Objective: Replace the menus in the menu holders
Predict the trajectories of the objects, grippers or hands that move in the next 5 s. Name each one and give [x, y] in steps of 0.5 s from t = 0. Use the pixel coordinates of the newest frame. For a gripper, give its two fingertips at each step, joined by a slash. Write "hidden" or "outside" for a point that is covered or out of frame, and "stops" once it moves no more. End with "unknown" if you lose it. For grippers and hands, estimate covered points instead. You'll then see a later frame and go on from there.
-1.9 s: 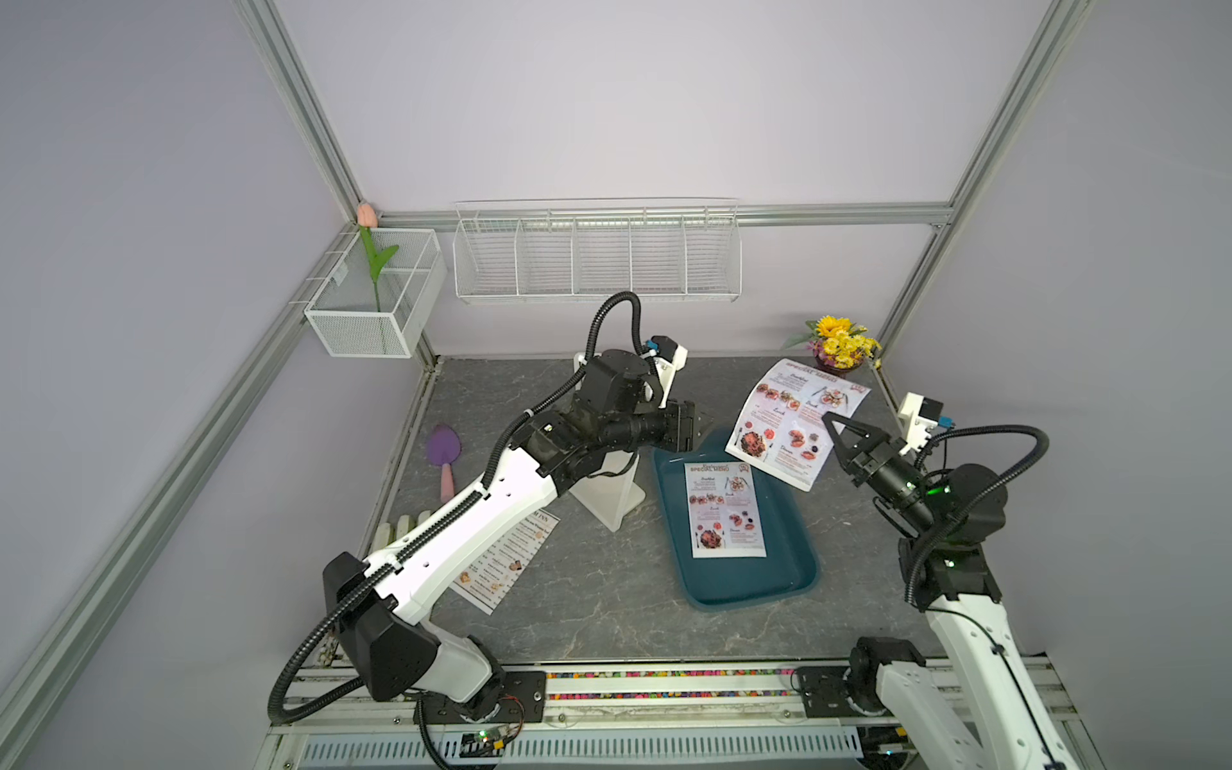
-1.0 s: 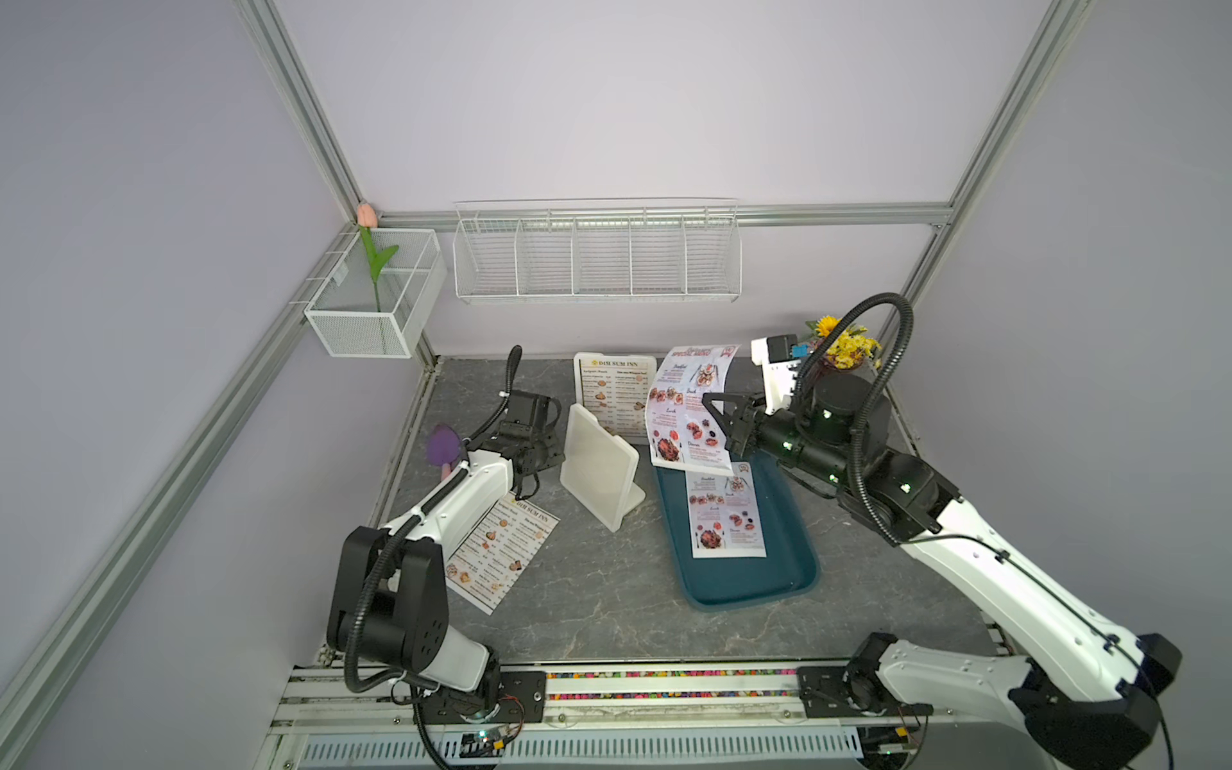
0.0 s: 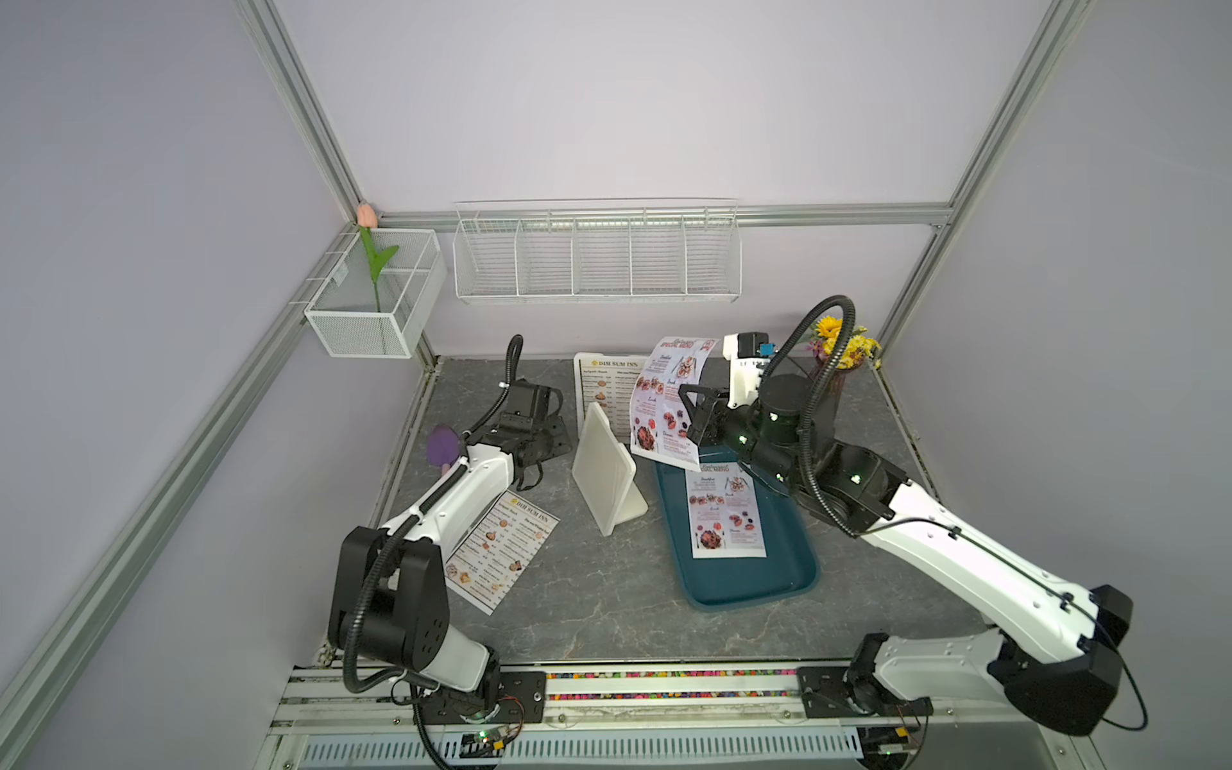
pink printed menu sheet: [666, 402] [663, 405] [660, 408] [658, 412] [653, 413] [647, 412] [639, 410] [629, 404] [623, 403] stops
right gripper: [678, 391]/[681, 385] [675, 392]/[679, 386] [671, 395]/[675, 389] [668, 399]/[671, 393] [662, 400]/[666, 394] [656, 399]/[660, 393] [648, 398]/[651, 392] [635, 397]/[639, 391] stops

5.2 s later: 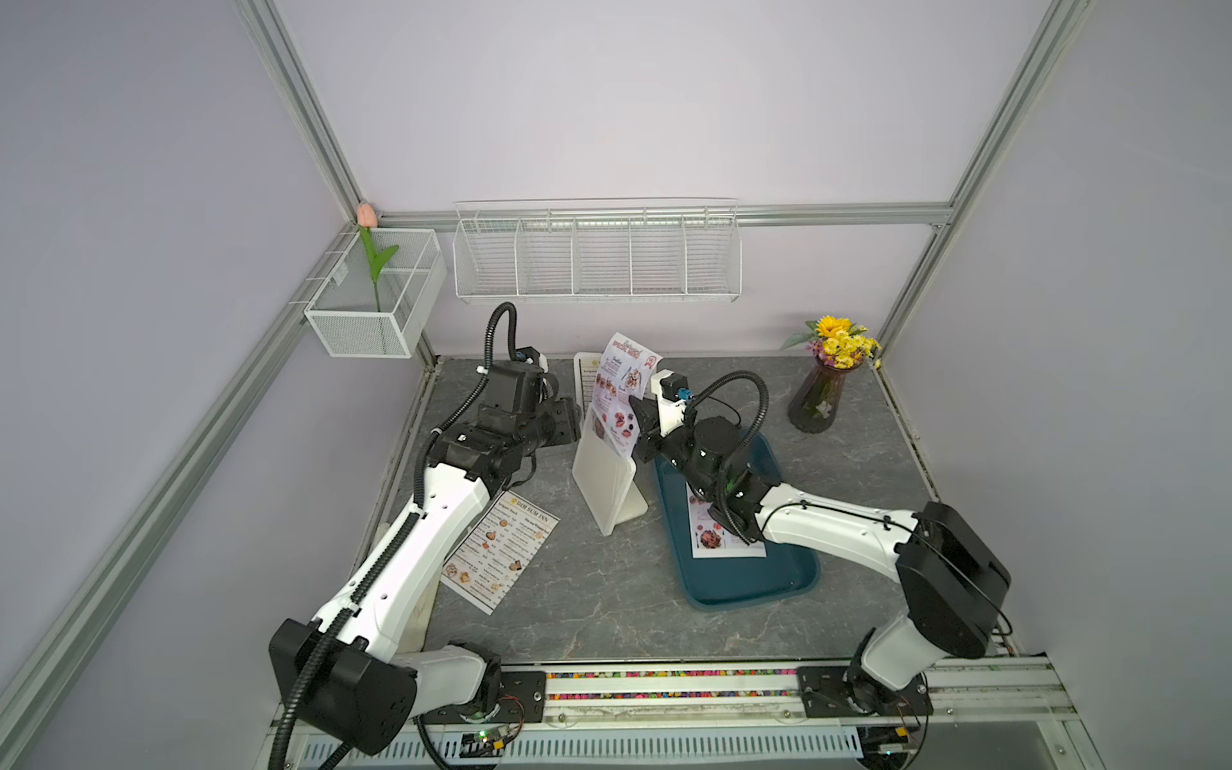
pink printed menu sheet: [620, 395] [620, 400] [615, 407] stops
right gripper: [628, 400]/[631, 395] [624, 408]/[628, 404] [614, 431]/[618, 425] [615, 443]/[621, 437] [630, 434]/[636, 429] [637, 425]/[642, 419] [635, 417]/[640, 412] [637, 393]/[641, 385] stops

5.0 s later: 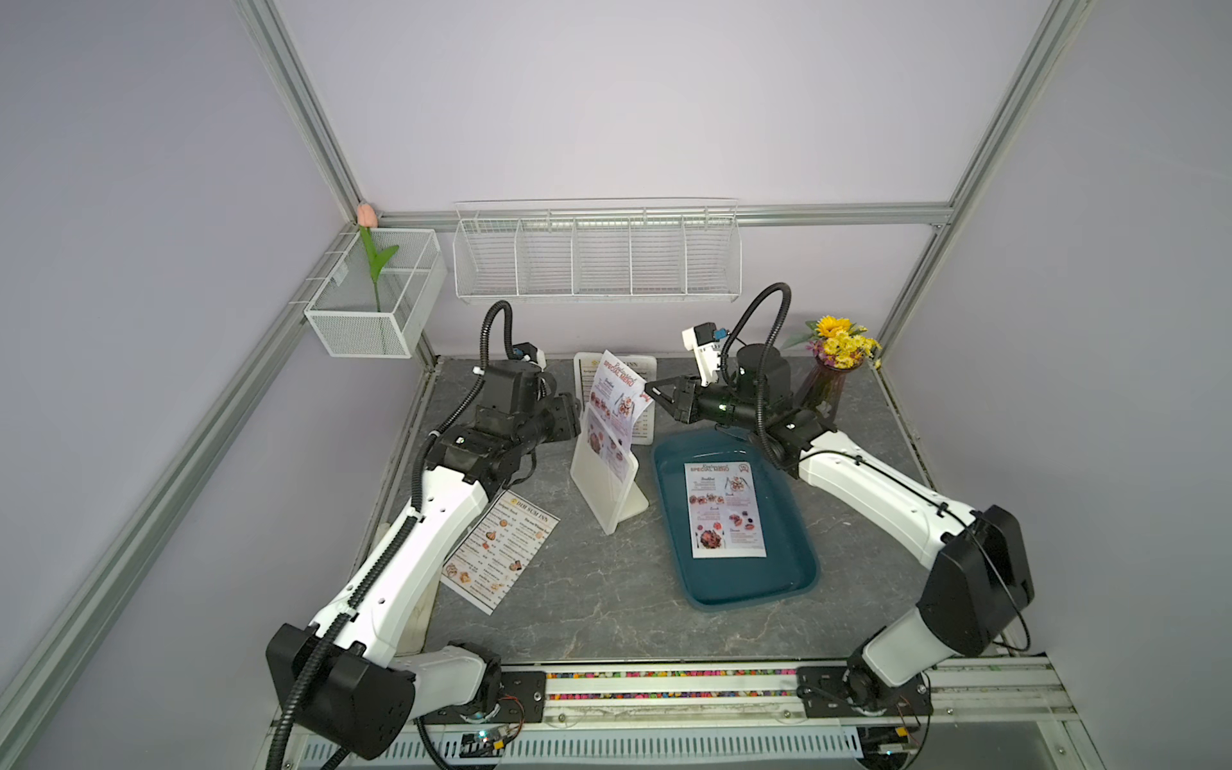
right gripper: [643, 389]/[647, 383] [649, 395]/[653, 388] [656, 395]/[660, 388] [657, 399]/[661, 392] [658, 407]/[661, 400] [656, 413]/[660, 408] [654, 411]/[658, 407] [654, 413]/[657, 408] [651, 418]/[655, 412] stops

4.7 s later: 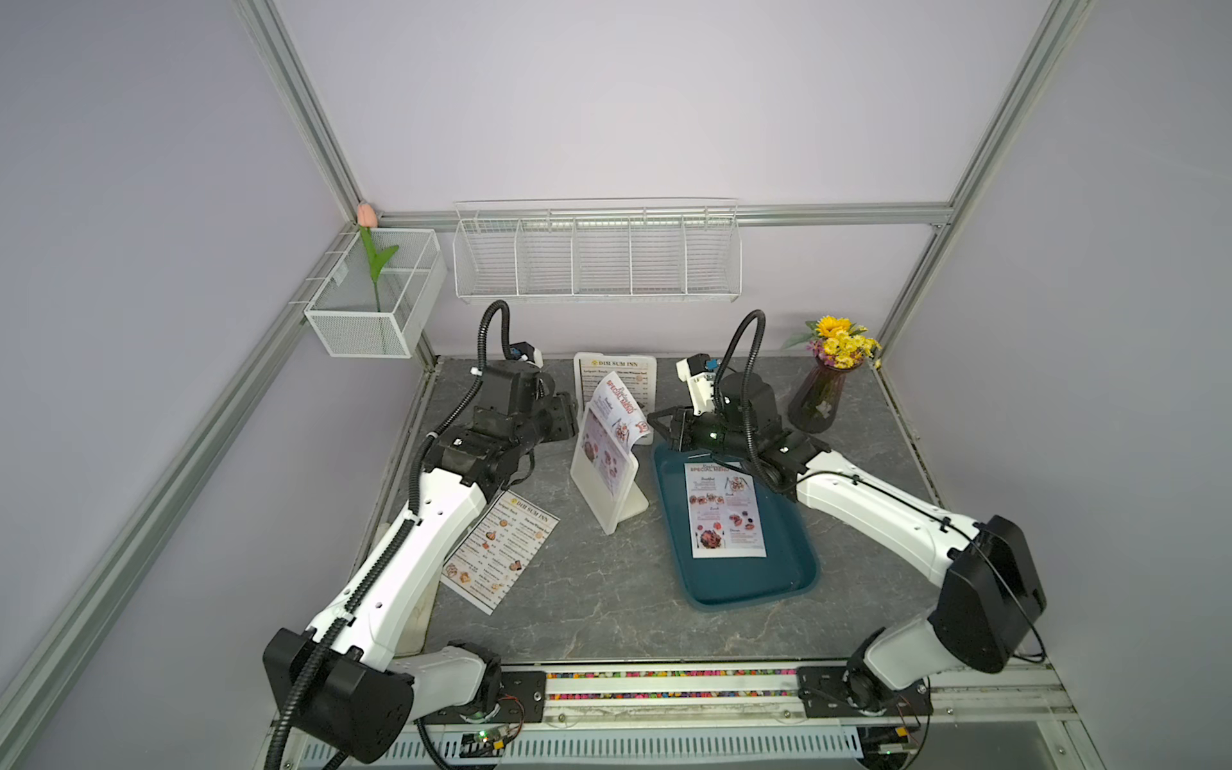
pink printed menu sheet: [610, 433] [609, 439] [608, 441] [608, 441] [605, 450] [603, 458] stops
right gripper: [645, 420]/[649, 414] [641, 421]/[645, 415] [638, 422]/[642, 416] [635, 422]/[639, 416] [628, 428]/[631, 423] [622, 436]/[626, 430] [616, 438]/[620, 432] [610, 429]/[614, 424] [610, 433]/[614, 427] [607, 422]/[611, 416] [608, 421]/[612, 415]

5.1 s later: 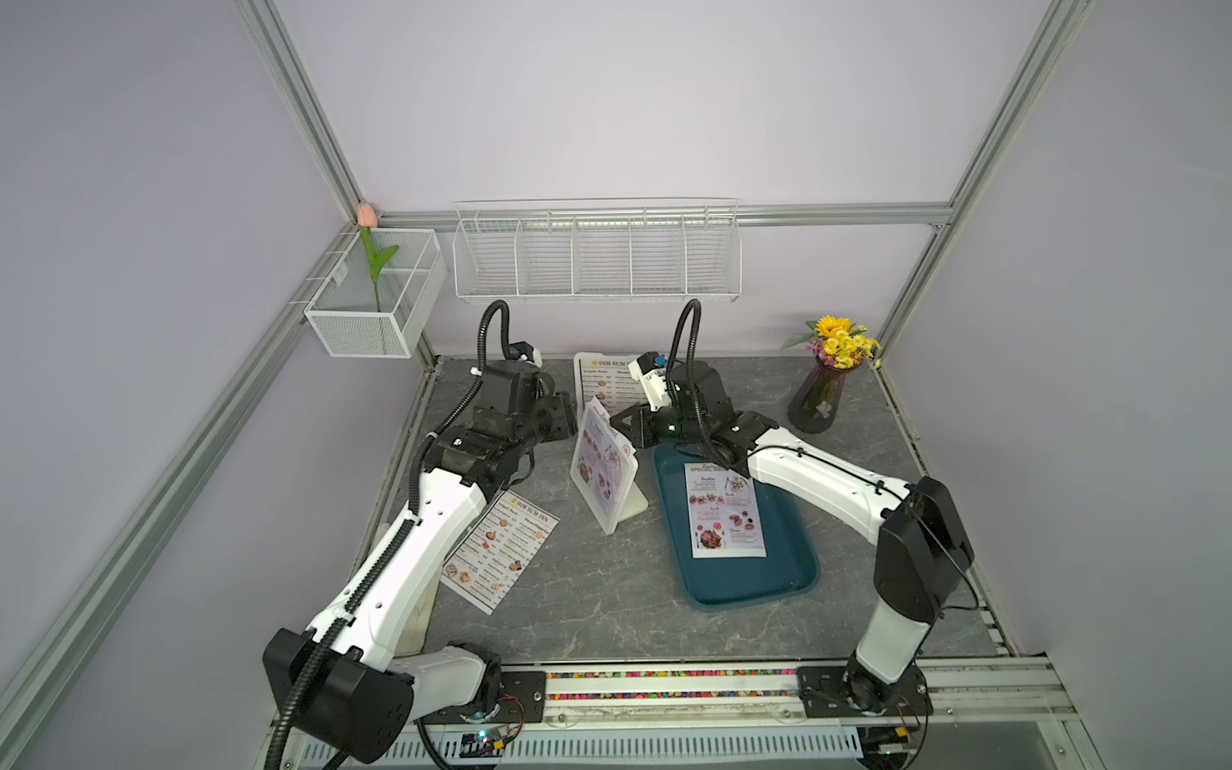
left gripper: [578, 431]/[579, 410] [578, 431]/[579, 410] [578, 431]/[579, 410] [578, 431]/[579, 410] [578, 431]/[579, 410] [578, 431]/[579, 410] [578, 431]/[579, 410] [578, 429]/[579, 408] [584, 427]/[584, 403] [584, 420]/[584, 395] [576, 408]/[576, 381]
right gripper: [608, 422]/[612, 416] [608, 424]/[612, 418] [605, 427]/[609, 421] [609, 430]/[613, 424] [616, 434]/[619, 428] [620, 437]/[624, 431] [618, 441]/[622, 435] [622, 447]/[626, 441] [621, 450]/[624, 444] [619, 460]/[623, 454] [616, 479]/[622, 472]

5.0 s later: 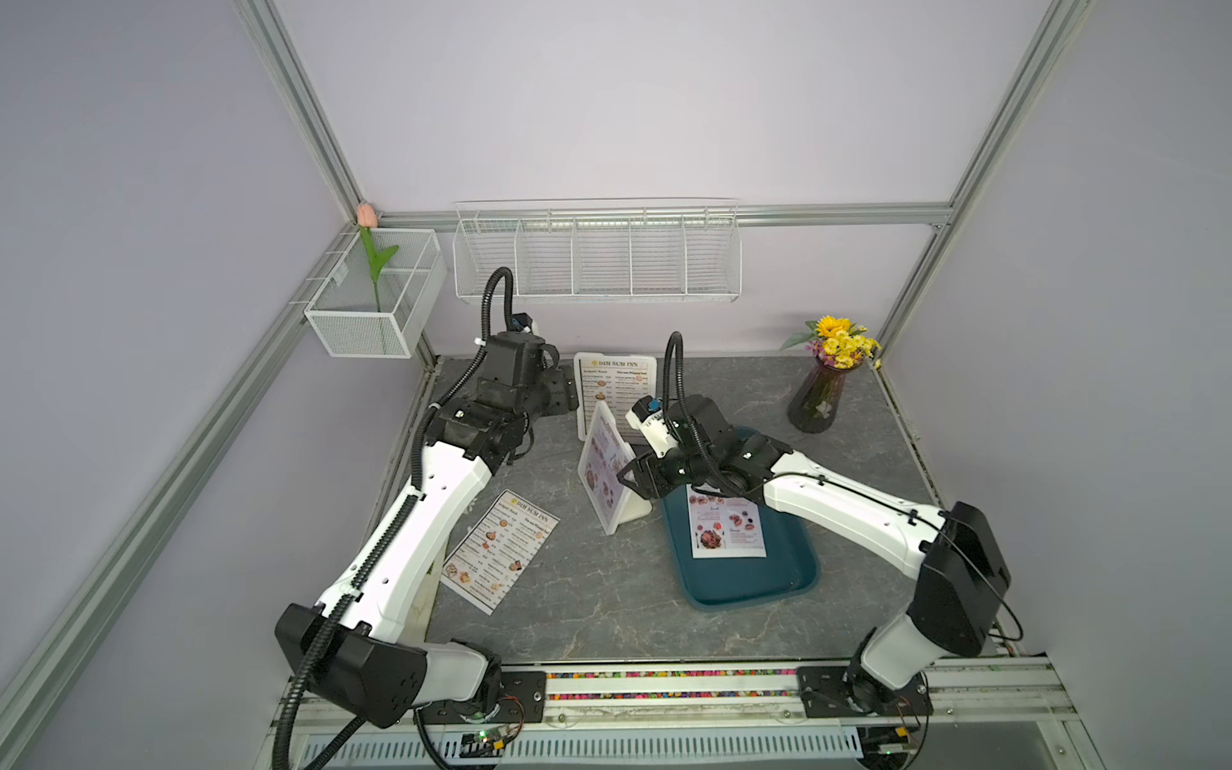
pink printed menu sheet: [608, 466] [602, 465] [595, 464] [591, 464] [591, 464] [591, 464] [584, 461] [566, 453] [548, 444] [538, 437] [531, 431]
clear menu holder with white base: [612, 468] [605, 467] [597, 466] [593, 466] [593, 466] [593, 466] [586, 463] [567, 454] [548, 446] [539, 439] [533, 433]
left gripper: [576, 408]/[576, 381] [572, 426]/[579, 399] [568, 444]/[581, 417] [577, 453]/[598, 433] [590, 451]/[618, 442] [576, 438]/[600, 421] [558, 425]/[573, 397] [547, 448]/[556, 419] [535, 471]/[539, 440] [558, 493]/[561, 464] [583, 510]/[587, 483]
right gripper: [616, 479]/[622, 472] [615, 470]/[620, 463] [613, 462]/[619, 454] [637, 456]/[643, 448] [668, 458]/[675, 448] [642, 461]/[649, 451] [610, 457]/[615, 448] [589, 445]/[595, 437] [568, 434]/[574, 426] [572, 433]/[582, 419] [579, 435]/[595, 414]

